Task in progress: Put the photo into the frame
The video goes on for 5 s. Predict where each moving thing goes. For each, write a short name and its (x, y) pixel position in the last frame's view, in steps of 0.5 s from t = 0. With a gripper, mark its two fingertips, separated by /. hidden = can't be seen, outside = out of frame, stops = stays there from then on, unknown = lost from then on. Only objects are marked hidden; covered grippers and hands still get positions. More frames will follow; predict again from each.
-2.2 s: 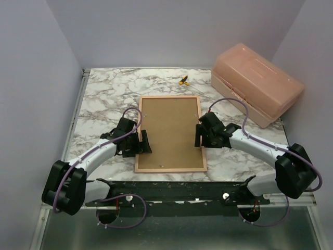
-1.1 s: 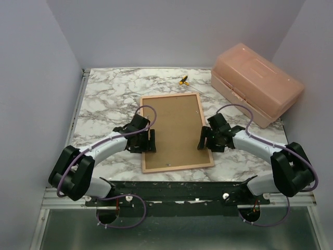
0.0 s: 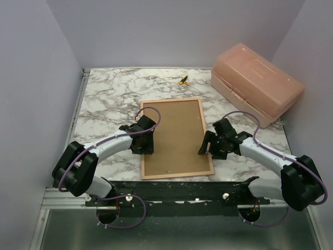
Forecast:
robot's right gripper: (199, 153)/(212, 157) (199, 153)/(212, 157) (200, 153)/(213, 157) (203, 141)/(216, 146) (199, 146)/(211, 150) (198, 158)/(209, 160) (204, 161)/(206, 161) (200, 156)/(209, 156) (199, 154)/(209, 154) (198, 155)/(208, 154) (199, 157)/(209, 157)

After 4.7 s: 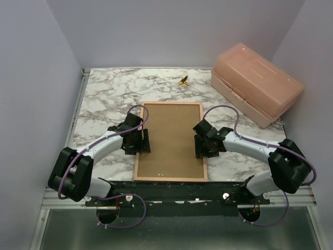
wooden picture frame: (171, 141) (171, 141) (173, 141) (176, 140) (179, 140) (181, 145) (181, 146) (181, 146) (184, 145) stops
robot's left gripper: (137, 153)/(150, 151) (137, 153)/(150, 151) (138, 153)/(150, 151) (145, 153)/(157, 152) (145, 153)/(157, 152) (147, 156)/(159, 155) (144, 160)/(158, 158) (140, 156)/(155, 154) stops
robot's right gripper: (197, 156)/(208, 156) (201, 156)/(206, 156) (205, 154)/(206, 154) (200, 151)/(215, 152) (203, 144)/(218, 149) (202, 153)/(216, 158) (200, 139)/(216, 144) (203, 127)/(219, 130) (207, 125)/(215, 126) (206, 121)/(216, 123) (206, 122)/(213, 123)

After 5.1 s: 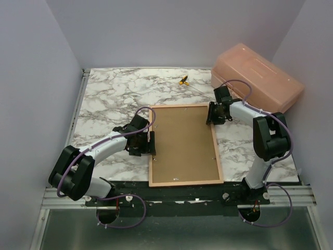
robot's left gripper: (141, 154)/(154, 153) (141, 154)/(155, 153) (145, 150)/(157, 147) (152, 153)/(162, 151) (146, 152)/(160, 150) (148, 138)/(161, 138) (151, 129)/(162, 129) (155, 129)/(159, 129) (156, 128)/(158, 128) (154, 136)/(160, 136) (153, 143)/(160, 142)
robot's right gripper: (207, 123)/(213, 124) (209, 127)/(213, 127) (204, 125)/(216, 129) (205, 135)/(218, 139) (208, 135)/(222, 140) (207, 136)/(221, 141) (207, 136)/(221, 142) (207, 137)/(221, 142) (207, 138)/(221, 143) stops

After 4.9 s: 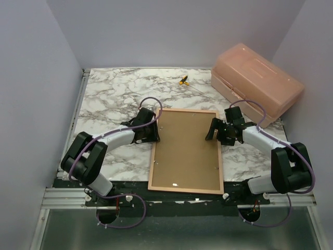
wooden picture frame: (186, 151) (186, 150) (186, 150) (186, 150) (186, 149) (186, 151) (185, 150) (178, 144) (170, 140) stops
robot's left gripper: (155, 140)/(160, 140) (153, 138)/(164, 137) (153, 128)/(164, 127) (155, 126)/(158, 126) (156, 126)/(158, 126) (149, 132)/(160, 130) (148, 146)/(159, 143) (153, 157)/(163, 154) (162, 170)/(171, 167) (160, 169)/(172, 167) (160, 148)/(172, 149)
robot's right gripper: (206, 138)/(220, 143) (206, 140)/(219, 145) (206, 140)/(219, 145) (206, 140)/(219, 145) (206, 140)/(219, 145) (206, 140)/(220, 145) (206, 142)/(220, 148) (195, 123)/(209, 127) (169, 108)/(184, 109) (192, 112)/(209, 114) (207, 148)/(219, 149)

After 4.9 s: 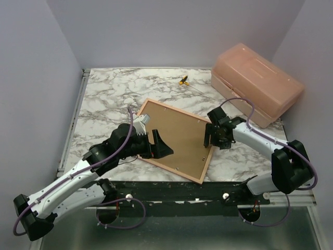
robot's left gripper: (160, 150)/(172, 151) (152, 143)/(165, 141) (129, 140)/(143, 133) (119, 146)/(132, 137) (125, 146)/(137, 140) (132, 156)/(145, 151) (128, 160)/(142, 155) (124, 159)/(139, 153) stops
robot's right gripper: (206, 146)/(220, 148) (210, 149)/(214, 149) (211, 142)/(214, 142) (207, 140)/(222, 140) (202, 141)/(217, 145) (205, 138)/(220, 141) (203, 138)/(219, 142) (198, 140)/(214, 143) (204, 145)/(218, 148) (212, 146)/(213, 147) (211, 145)/(217, 146)

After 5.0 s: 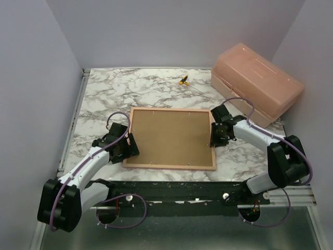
wooden picture frame: (170, 138) (170, 138) (172, 138) (176, 140) (180, 143) (184, 146) stops
robot's left gripper: (123, 159)/(138, 153) (121, 157)/(135, 150) (125, 150)/(138, 144) (137, 154)/(150, 150) (136, 160)/(151, 155) (134, 145)/(148, 140) (136, 140)/(147, 136) (138, 139)/(146, 137) (141, 138)/(143, 137) (141, 140)/(143, 139) (141, 141)/(143, 140)
robot's right gripper: (211, 145)/(216, 146) (206, 140)/(222, 144) (201, 140)/(217, 144) (209, 141)/(225, 147) (212, 142)/(229, 148) (212, 142)/(229, 148) (212, 143)/(229, 149) stops

